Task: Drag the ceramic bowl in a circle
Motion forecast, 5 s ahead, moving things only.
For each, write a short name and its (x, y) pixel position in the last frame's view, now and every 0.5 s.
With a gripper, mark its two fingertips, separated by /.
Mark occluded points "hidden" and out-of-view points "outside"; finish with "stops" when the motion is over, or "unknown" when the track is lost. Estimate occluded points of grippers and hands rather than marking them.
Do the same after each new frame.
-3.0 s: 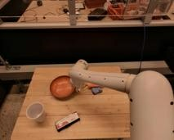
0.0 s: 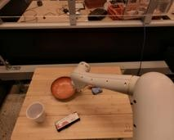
orange ceramic bowl: (63, 88) (62, 88) (64, 91) (64, 102) (55, 104) (50, 95) (56, 88) (67, 86) (67, 94) (57, 98) (52, 92)
clear plastic bottle with white cap: (81, 81) (81, 81) (81, 81) (81, 81) (81, 81) (81, 81) (82, 81) (85, 81) (87, 81) stops
orange toy carrot: (95, 85) (95, 85) (95, 85) (95, 85) (95, 85) (95, 85) (97, 85) (102, 85) (104, 85) stops
robot's right gripper: (78, 91)/(76, 90) (77, 90)/(75, 90) (79, 93)/(77, 93) (79, 102)/(77, 102) (70, 100)/(68, 100) (65, 92)/(64, 92) (70, 86)/(68, 86) (82, 87)/(81, 87) (83, 95)/(81, 95) (70, 96)/(69, 96) (65, 88)/(64, 88)

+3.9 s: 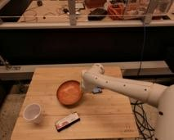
orange ceramic bowl: (70, 93) (58, 99) (52, 94) (56, 84) (68, 82) (72, 90) (63, 100) (55, 95) (53, 86) (67, 81) (76, 86)
clear plastic bottle with white cap: (87, 81) (87, 81) (87, 81) (87, 81) (88, 81) (92, 81) (92, 81) (92, 81) (92, 81) (93, 81) (95, 81)
blue cloth: (96, 87) (96, 87) (96, 87) (96, 87) (97, 87) (100, 87) (100, 87) (100, 87) (100, 87) (100, 87) (102, 88)
orange toy carrot: (104, 85) (104, 85) (104, 85) (104, 85) (105, 86) (108, 89) (108, 89) (108, 89) (108, 89) (109, 89) (110, 90)
robot's right gripper: (84, 94)/(82, 94) (73, 97)/(72, 97) (65, 90)/(64, 90) (71, 83)/(69, 82) (84, 83)/(83, 82) (87, 91)/(86, 91) (78, 98)/(77, 99) (66, 92)/(64, 92) (68, 83)/(66, 83) (82, 82)/(81, 81) (92, 88)/(90, 87)

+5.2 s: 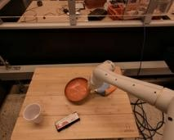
orange ceramic bowl: (77, 90) (64, 97) (65, 90) (66, 84) (69, 82) (69, 91) (63, 98) (53, 94) (54, 93) (63, 94) (71, 95)
robot's right gripper: (91, 90)/(89, 90) (77, 95)/(75, 95) (68, 91)/(67, 91) (74, 81)/(72, 81) (83, 82)/(81, 82) (85, 92)/(84, 92) (76, 97)/(74, 97) (64, 91)/(62, 91) (70, 86)/(68, 86) (85, 85)/(84, 85) (88, 94)/(87, 94)

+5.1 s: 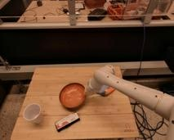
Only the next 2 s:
orange ceramic bowl: (73, 96) (64, 93) (56, 91) (63, 88) (72, 84)
robot's right gripper: (86, 96)/(85, 96) (74, 98)/(72, 98) (68, 89)/(67, 89) (76, 84)/(74, 84) (87, 86)/(86, 86)

